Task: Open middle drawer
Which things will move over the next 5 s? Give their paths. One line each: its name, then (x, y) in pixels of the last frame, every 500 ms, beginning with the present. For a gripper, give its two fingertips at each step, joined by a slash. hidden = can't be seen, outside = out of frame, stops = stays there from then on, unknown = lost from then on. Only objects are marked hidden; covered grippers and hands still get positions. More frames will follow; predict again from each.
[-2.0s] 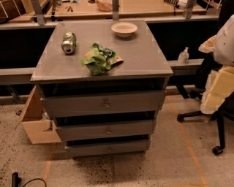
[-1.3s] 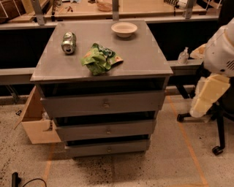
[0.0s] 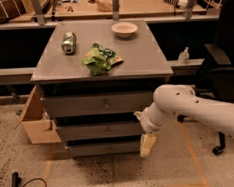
gray wooden drawer: (106, 129) (106, 129) (106, 129) (106, 129) (106, 129) (106, 129) (106, 129) (106, 129) (106, 129) (106, 131) (106, 134)
robot gripper: (135, 114)/(143, 156) (133, 115)/(142, 156) (132, 118)/(138, 157) (130, 119)/(136, 154) (130, 118)/(136, 152) (132, 117)/(137, 150) (133, 117)/(139, 149) (133, 120)/(137, 143) (133, 123)/(135, 134) (133, 127)/(135, 134) (133, 130)/(134, 137)

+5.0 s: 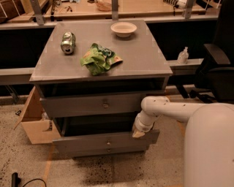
robot gripper: (133, 130)/(134, 137) (132, 130)/(133, 137) (131, 130)/(132, 136) (131, 126)/(134, 140) (134, 131)/(135, 133) (134, 129)/(134, 131) (133, 126)/(134, 129) (132, 127)/(133, 130) (131, 129)/(132, 131) (130, 130)/(131, 132) (129, 130)/(130, 133)

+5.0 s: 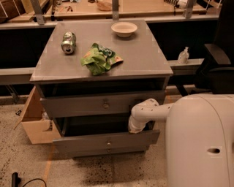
gray wooden drawer: (106, 134) (106, 134) (106, 134) (106, 135) (107, 136) (107, 136) (107, 136) (107, 136) (107, 136) (107, 137) (107, 139)
robot gripper: (129, 130)/(130, 133) (129, 131)/(130, 133) (128, 131)/(129, 134) (128, 131)/(129, 134) (126, 132)/(127, 135) (125, 133)/(126, 136) (124, 133)/(125, 136) (123, 133)/(124, 136) (123, 134)/(125, 137) (123, 136)/(125, 138) (124, 139)/(125, 141)

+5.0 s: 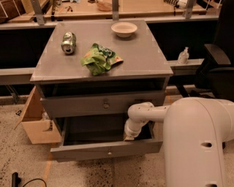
gray wooden drawer: (107, 139) (107, 141) (107, 143) (107, 145) (107, 147) stops
robot gripper: (124, 139)/(125, 141) (121, 143)/(122, 145) (118, 146)/(119, 149) (116, 150)/(117, 153) (116, 153)/(117, 156) (115, 154)/(116, 157) stops

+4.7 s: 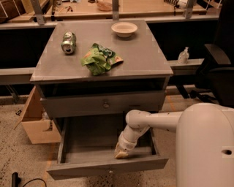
robot gripper: (115, 156)/(116, 158) (115, 156)/(116, 158) (115, 156)/(116, 158) (115, 156)/(116, 158) (115, 156)/(116, 158) (115, 156)/(116, 158) (115, 156)/(116, 158) (115, 152)/(117, 158) (114, 142)/(117, 157) (114, 144)/(118, 160) (115, 149)/(118, 160)

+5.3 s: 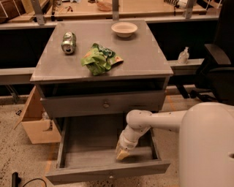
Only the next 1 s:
robot gripper: (116, 153)/(118, 159) (124, 151)/(125, 155) (132, 148)/(132, 151)

